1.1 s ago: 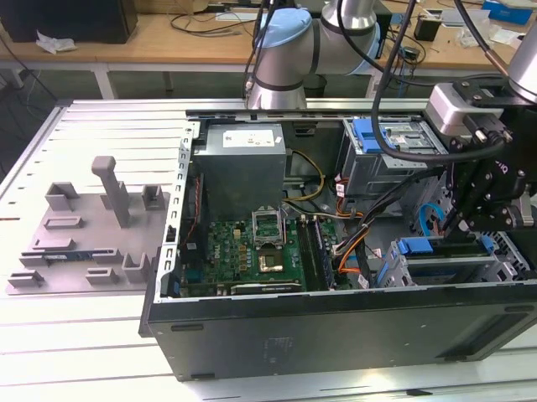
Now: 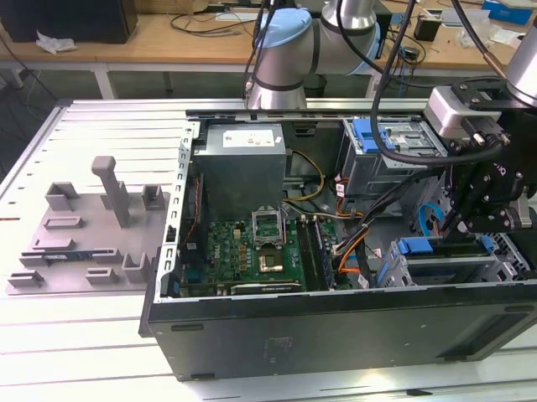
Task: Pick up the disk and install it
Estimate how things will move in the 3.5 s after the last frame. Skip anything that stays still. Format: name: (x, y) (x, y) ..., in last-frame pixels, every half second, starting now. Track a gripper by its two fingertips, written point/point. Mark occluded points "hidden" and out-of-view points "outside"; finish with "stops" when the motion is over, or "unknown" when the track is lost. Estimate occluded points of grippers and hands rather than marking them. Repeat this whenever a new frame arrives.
gripper: (451, 230)/(453, 235) (451, 231)/(453, 235) (450, 232)/(452, 236) (450, 233)/(452, 237) (449, 233)/(452, 237) (448, 229)/(453, 238) (454, 220)/(459, 229) (464, 203)/(470, 212)

